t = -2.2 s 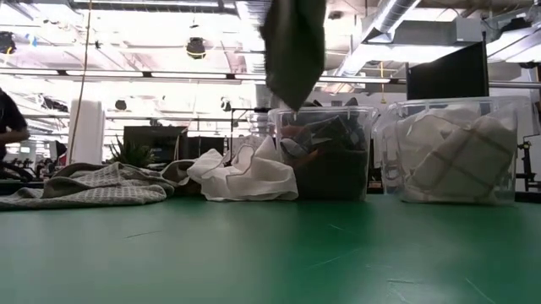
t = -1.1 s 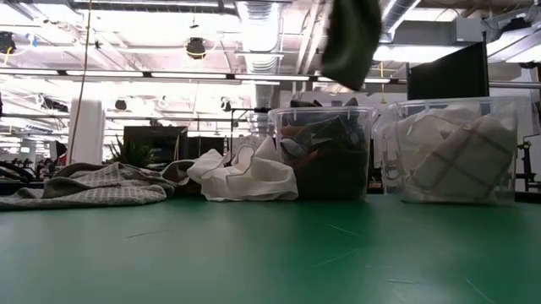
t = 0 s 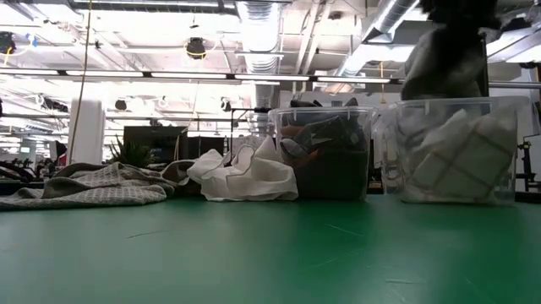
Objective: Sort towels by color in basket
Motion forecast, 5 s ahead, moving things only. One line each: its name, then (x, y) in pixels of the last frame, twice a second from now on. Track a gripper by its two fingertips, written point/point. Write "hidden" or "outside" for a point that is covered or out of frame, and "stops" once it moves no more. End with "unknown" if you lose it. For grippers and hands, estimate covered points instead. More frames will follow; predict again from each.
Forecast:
gray towel: (441, 89) (435, 135) (433, 152) (435, 149) stops
white towel: (245, 174) (245, 174) (245, 174) (245, 174) (245, 174) (245, 174) (248, 176) (262, 174) (303, 106) (303, 76) (283, 59)
robot's left gripper: outside outside outside outside (220, 13)/outside (203, 115)/(213, 110) (210, 165)/(218, 164) (226, 191)/(227, 190) outside outside outside
robot's right gripper: (443, 69)/(444, 69) (428, 139)/(428, 138) (433, 176)/(434, 174) (429, 145)/(435, 145) (393, 51)/(404, 62) outside outside/(346, 0) outside outside outside outside

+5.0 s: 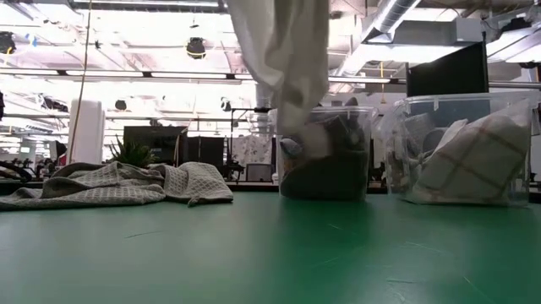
white towel: (283, 59) (332, 62) (382, 65) (431, 68) (430, 90) (428, 111) (427, 133) (432, 134) (436, 129) (436, 130) (438, 136)
clear bin of light towels: (460, 149) (460, 149) (460, 149) (460, 149) (458, 149) (456, 149) (454, 149) (463, 149) (470, 149) stops
robot's right gripper: outside outside outside outside (440, 93)/(440, 93) (441, 131)/(443, 131) (410, 172)/(411, 171) (407, 175)/(413, 177) (420, 123)/(429, 128) (406, 95)/(416, 98) (442, 171)/(453, 168)

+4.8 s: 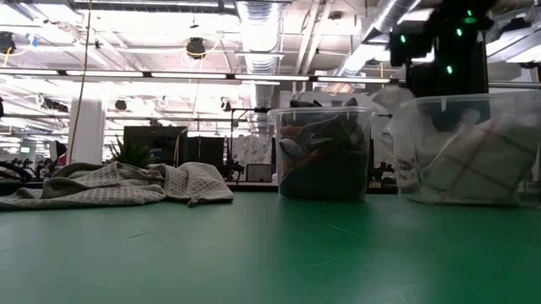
white towel: (436, 132) (440, 139) (442, 130) (446, 128) (449, 126) (452, 129) (451, 147) (452, 145) (453, 141) (453, 137) (453, 133)
robot's left gripper: outside outside outside outside outside outside outside outside (183, 57)/(185, 45) (182, 147)/(192, 149) (199, 198)/(203, 198)
robot's right gripper: (437, 145)/(446, 144) (442, 175)/(455, 173) (450, 120)/(460, 120) (393, 77)/(394, 83) (385, 111)/(385, 111) (449, 98)/(449, 98) (457, 167)/(457, 167) (445, 138)/(455, 144) (422, 71)/(436, 81) outside/(384, 14) outside/(380, 6)

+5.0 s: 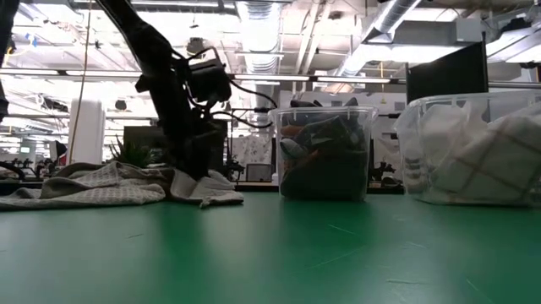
white towel: (453, 133) (453, 133) (453, 133) (453, 133) (453, 133) (453, 133) (453, 135) (453, 136) (443, 142) (434, 148) (434, 150)
gray waffle towel: (194, 187) (232, 123) (270, 57) (338, 35) (368, 13) (398, 15) (430, 51) (463, 87) (465, 106) (462, 116) (465, 114)
clear bin of light towels: (478, 149) (478, 149) (478, 149) (478, 149) (478, 149) (478, 149) (478, 149) (478, 149) (468, 149) (457, 147) (457, 146)
robot's left gripper: (199, 198)/(203, 198) (247, 65)/(247, 64) outside outside outside outside outside outside outside outside outside
robot's right gripper: outside/(380, 6) outside/(380, 3) outside outside outside outside (393, 6)/(394, 7) (430, 84)/(433, 84) (447, 124)/(449, 124) (413, 152)/(415, 152) (412, 149)/(412, 150)

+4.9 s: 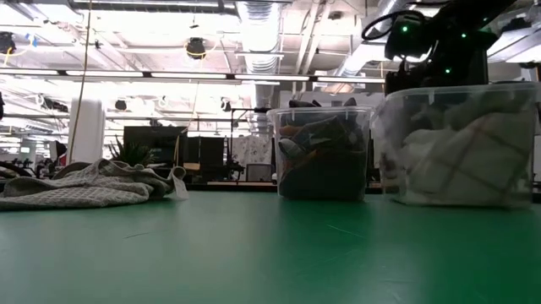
white towel: (434, 150) (434, 148) (434, 157) (458, 150) (466, 146) (465, 144) (453, 145) (414, 145) stops
gray waffle towel: (465, 114) (466, 113) (467, 117) (475, 120) (476, 116) (475, 111) (472, 117) (448, 111) (446, 113) stops
clear bin of light towels: (457, 146) (458, 146) (459, 146) (473, 147) (478, 148) (477, 148) (470, 148) (440, 149) stops
robot's right gripper: (411, 154)/(411, 154) (421, 154)/(421, 154) (440, 187)/(440, 187) (448, 173)/(449, 177) (457, 119)/(461, 124) (450, 112)/(460, 116) (421, 144)/(437, 151) (393, 129)/(405, 140) (411, 82)/(418, 92) (414, 88)/(403, 91) (436, 143)/(431, 143)

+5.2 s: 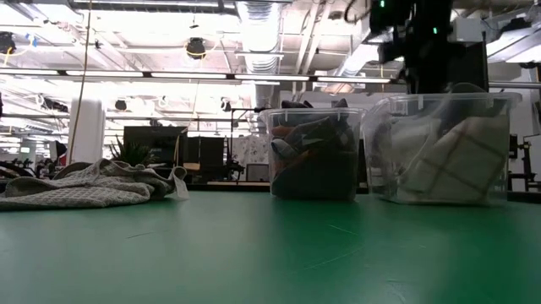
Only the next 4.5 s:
gray waffle towel with tag: (91, 186) (91, 186) (91, 187) (114, 172) (265, 49) (310, 26) (345, 7) hidden hidden (419, 49)
robot's left gripper: outside (168, 74)/(161, 68) (123, 179)/(116, 177) (157, 145)/(157, 145) outside outside outside outside outside outside
robot's right gripper: (420, 113)/(416, 114) (402, 55)/(401, 59) (422, 24)/(417, 31) (427, 5)/(424, 14) outside outside outside outside outside (403, 32)/(404, 32)

